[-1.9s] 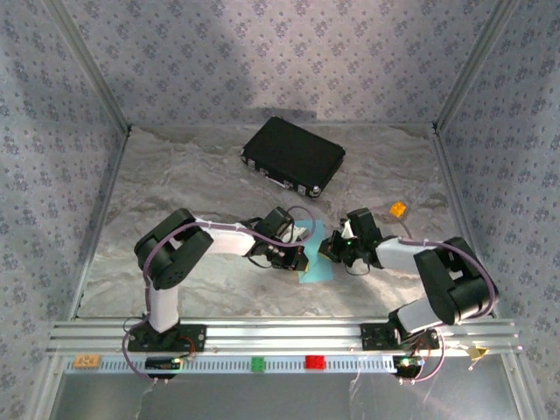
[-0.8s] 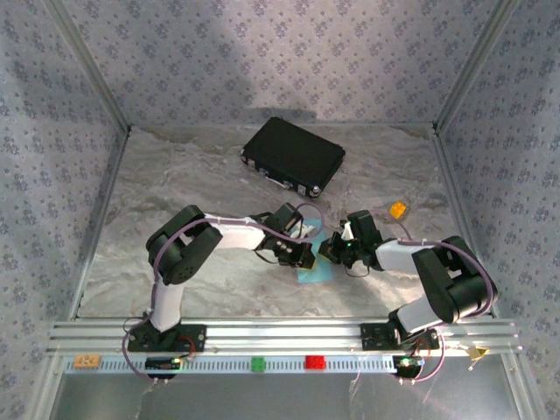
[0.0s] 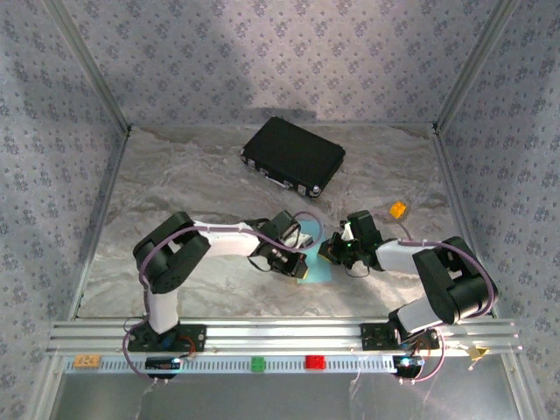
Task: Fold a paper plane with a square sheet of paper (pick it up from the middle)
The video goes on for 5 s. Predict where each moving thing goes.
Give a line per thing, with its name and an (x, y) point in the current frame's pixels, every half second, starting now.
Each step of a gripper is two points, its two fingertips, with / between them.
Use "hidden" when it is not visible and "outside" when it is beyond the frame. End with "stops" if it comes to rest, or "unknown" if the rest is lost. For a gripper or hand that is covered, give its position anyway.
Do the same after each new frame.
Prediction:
light blue folded paper: (312, 251) (312, 251) (313, 252) (314, 252) (320, 245) (322, 243) (320, 247) (320, 247) (319, 249) (317, 254) (316, 258)
robot's left gripper: (304, 277)/(304, 277) (302, 278)/(302, 278) (303, 276)/(303, 276) (303, 276)/(303, 276) (304, 274)/(304, 274) (302, 273)/(302, 273) (313, 260)/(313, 260) (313, 257)/(313, 257) (312, 260)/(312, 260) (311, 265)/(311, 265) (312, 260)/(313, 260)
robot's right gripper: (319, 253)/(319, 253) (319, 253)/(319, 253) (320, 253)/(320, 253) (312, 260)/(312, 260) (324, 246)/(324, 246) (327, 245)/(327, 245) (320, 256)/(320, 256) (329, 245)/(330, 246) (326, 249)/(327, 249) (336, 243)/(336, 243) (328, 260)/(335, 265)

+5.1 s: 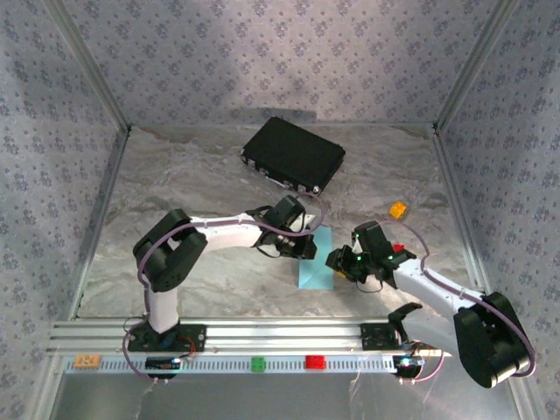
light blue folded paper: (316, 258) (316, 258) (316, 258) (316, 258) (316, 256) (316, 256) (316, 257) (316, 257) (320, 256) (327, 255) (334, 253)
robot's left gripper: (314, 257)/(314, 257) (308, 264)/(308, 264) (309, 264)/(309, 264) (309, 264)/(309, 264) (309, 264)/(309, 264) (309, 264)/(309, 264) (309, 264)/(309, 264) (309, 264)/(309, 264) (308, 264)/(308, 264) (303, 252)/(308, 252) (284, 242)/(290, 243)
robot's right gripper: (327, 264)/(334, 269) (324, 271)/(332, 276) (324, 272)/(333, 279) (323, 272)/(333, 279) (318, 263)/(327, 271) (322, 249)/(330, 257) (324, 252)/(331, 259) (327, 253)/(330, 257) (327, 256)/(329, 257) (332, 253)/(332, 253) (341, 248)/(341, 248)

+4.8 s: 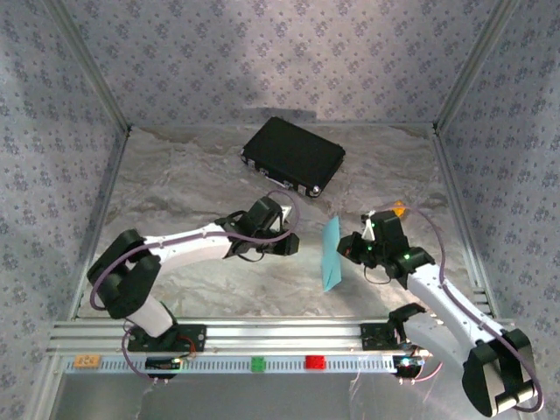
light blue folded paper: (331, 254) (338, 251) (354, 255) (320, 253) (300, 252) stops
robot's left gripper: (292, 246)/(297, 247) (268, 235)/(275, 235) (230, 229)/(240, 226) (199, 233)/(211, 228) (220, 236)/(230, 234) (266, 245)/(274, 243) (278, 251)/(286, 249) (282, 255)/(290, 253) stops
robot's right gripper: (337, 247)/(337, 247) (345, 244)/(345, 245) (351, 239)/(351, 239) (295, 244)/(298, 243) (297, 239)/(305, 241) (311, 250)/(312, 251) (310, 255)/(312, 256) stops

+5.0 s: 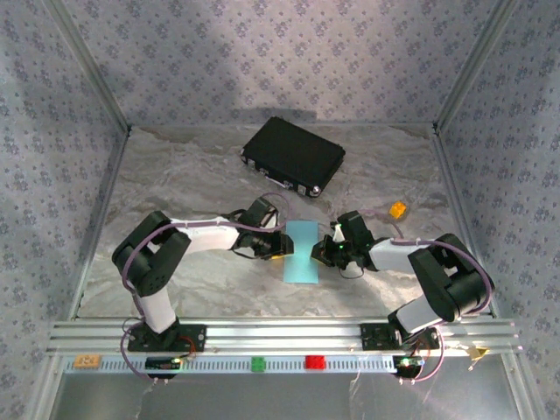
robot's right gripper: (311, 255)/(312, 256) (311, 255)/(312, 256) (311, 255)/(312, 256) (312, 255)/(312, 256) (312, 255)/(312, 256) (312, 255)/(313, 256) (310, 249)/(318, 252) (289, 270)/(304, 258) (283, 283)/(296, 265) (287, 272)/(294, 263) (289, 271)/(293, 266)

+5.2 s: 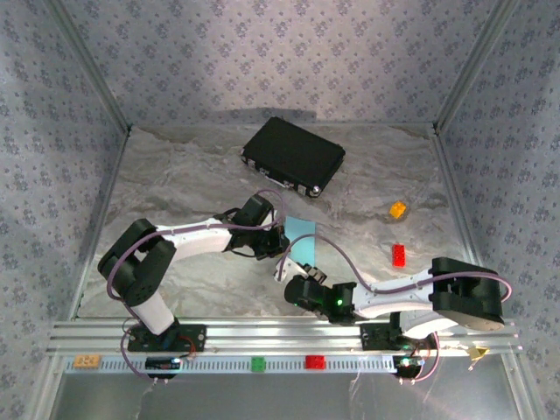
light blue folded paper: (300, 250) (297, 246) (294, 251) (292, 255) stops
robot's left gripper: (290, 251)/(290, 251) (283, 250)/(289, 247) (264, 239)/(274, 235) (268, 239)/(274, 237) (285, 240)/(287, 240) (287, 245)/(288, 245) stops
robot's right gripper: (291, 269)/(293, 267) (293, 268)/(293, 268) (288, 264)/(288, 264) (280, 271)/(280, 271) (281, 273)/(281, 273) (282, 271)/(282, 271) (295, 266)/(295, 266) stops

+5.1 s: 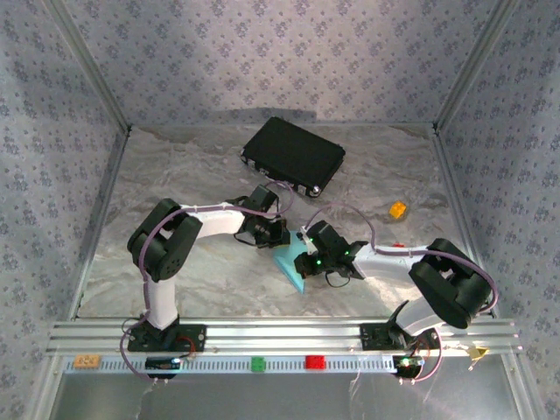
robot's left gripper: (287, 244)/(289, 244) (287, 245)/(288, 244) (284, 242)/(289, 240) (284, 247)/(284, 247) (290, 254)/(290, 254) (288, 261)/(288, 261) stops
robot's right gripper: (297, 265)/(297, 265) (297, 265)/(297, 265) (297, 265)/(297, 265) (296, 263)/(296, 262) (296, 262)/(296, 262) (296, 262)/(296, 262) (296, 262)/(296, 262) (294, 262)/(298, 261) (292, 265)/(294, 265) (284, 271)/(284, 271) (286, 277)/(287, 277)

